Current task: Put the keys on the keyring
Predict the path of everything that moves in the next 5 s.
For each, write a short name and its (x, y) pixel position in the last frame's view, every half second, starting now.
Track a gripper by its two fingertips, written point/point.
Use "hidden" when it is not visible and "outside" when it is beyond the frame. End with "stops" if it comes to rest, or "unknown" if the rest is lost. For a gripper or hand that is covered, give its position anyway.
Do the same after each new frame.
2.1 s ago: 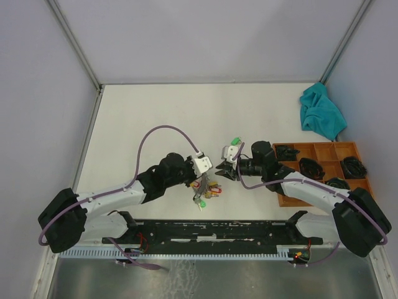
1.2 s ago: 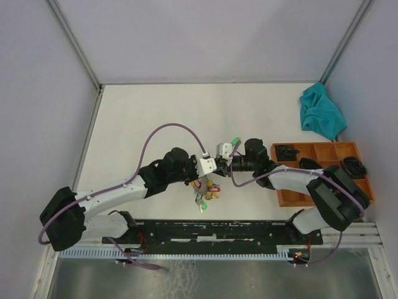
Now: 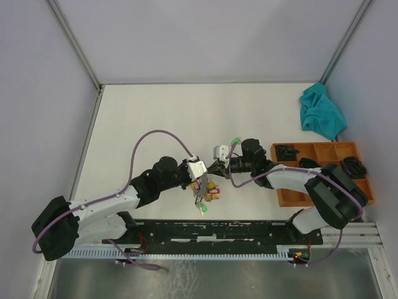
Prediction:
keyring with colourful tagged keys: (204, 188) (204, 188) (204, 188) (204, 188) (204, 188) (204, 188) (203, 186) (201, 182) (198, 176) stops
robot's left gripper: (200, 170)/(201, 174) (197, 168)/(200, 173) (200, 171)/(202, 176) (203, 174)/(204, 178) (204, 174)/(204, 176) (206, 175)/(206, 175) (203, 172)/(203, 172) (198, 166)/(198, 166) (194, 161)/(194, 161) (192, 161)/(192, 161) (195, 163)/(195, 163)
robot's right gripper: (205, 172)/(205, 172) (205, 172)/(205, 172) (205, 173)/(205, 173) (206, 174)/(206, 174) (206, 174)/(206, 174) (206, 174)/(206, 174) (208, 170)/(210, 159) (226, 145)/(244, 134) (239, 138)/(257, 134) (241, 134)/(250, 135) (237, 140)/(242, 141)

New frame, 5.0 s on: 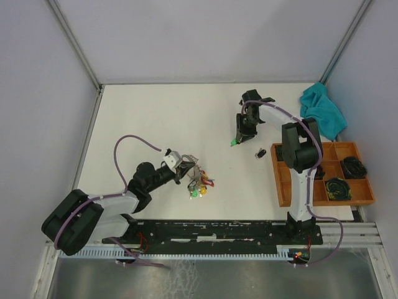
key with green tag: (235, 141) (234, 141) (237, 141) (248, 144) (247, 165) hidden hidden (238, 160) (238, 160) (234, 164) hidden
robot's right gripper: (237, 140)/(242, 141) (236, 138)/(239, 139) (240, 137)/(240, 137) (255, 134)/(255, 134) (250, 169)/(252, 169) (247, 176)/(255, 176) (232, 167)/(240, 168) (227, 154)/(237, 153) (235, 154)/(244, 153) (231, 167)/(237, 167) (230, 168)/(235, 166)

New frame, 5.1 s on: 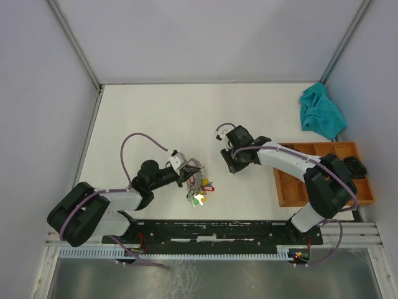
key with green tag: hidden hidden hidden hidden (236, 169) (234, 176) hidden hidden (228, 174) stops
robot's right gripper: (231, 170)/(235, 167) (230, 169)/(232, 166) (232, 168)/(234, 166) (233, 169)/(234, 167) (233, 166)/(233, 166) (230, 170)/(230, 170) (223, 170)/(223, 170) (224, 172)/(228, 170) (221, 171)/(226, 168) (220, 172)/(223, 170) (222, 173)/(224, 171)

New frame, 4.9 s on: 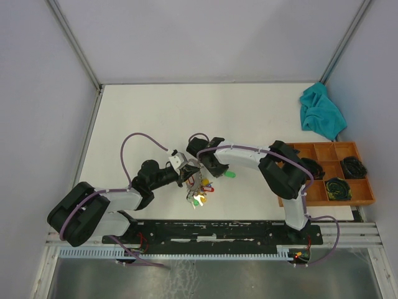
key with green tag: (228, 174) (228, 174) (229, 174) hidden (229, 168) (234, 183) stops
robot's left gripper: (199, 169)/(199, 169) (199, 169)/(199, 169) (199, 169)/(199, 169) (198, 166)/(198, 166) (205, 160)/(205, 160) (199, 167)/(199, 167) stops
robot's right gripper: (222, 173)/(224, 171) (223, 172)/(224, 171) (225, 170)/(225, 170) (226, 163)/(226, 163) (229, 161)/(229, 161) (233, 177)/(233, 177) (231, 177)/(231, 177) (231, 178)/(233, 177) (230, 179)/(232, 178) (232, 179)/(234, 178) (233, 178)/(236, 177)

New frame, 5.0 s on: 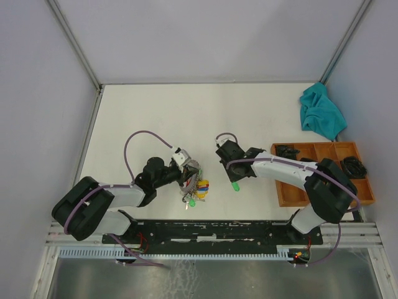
key with green tag: (235, 185) (235, 185) (235, 185) (235, 185) (235, 185) (235, 185) (233, 178) (231, 171) (233, 177) (237, 186) (237, 186)
robot's right gripper: (233, 177)/(235, 176) (233, 179)/(236, 178) (232, 178)/(235, 177) (233, 181)/(235, 180) (232, 179)/(234, 179) (232, 179)/(233, 179) (234, 178)/(234, 178) (231, 162)/(231, 162) (229, 173)/(229, 173) (232, 182)/(232, 182) (231, 181)/(233, 179)

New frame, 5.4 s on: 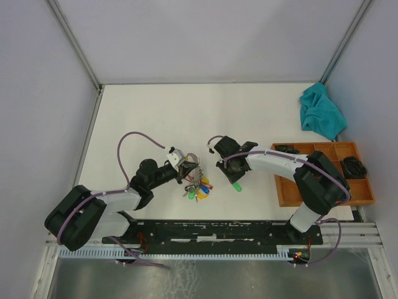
key with green tag: (236, 186) (236, 186) (236, 186) hidden hidden hidden hidden (211, 177) stops
robot's left gripper: (197, 165)/(197, 165) (197, 165)/(197, 165) (197, 165)/(197, 165) (197, 165)/(197, 165) (197, 164)/(197, 164) (199, 166)/(199, 166) (204, 173)/(204, 173) stops
robot's right gripper: (231, 182)/(233, 180) (231, 183)/(233, 181) (234, 181)/(234, 181) (234, 181)/(234, 181) (232, 167)/(232, 167) (226, 164)/(226, 164) (214, 169)/(214, 169) (212, 174)/(212, 174) stops

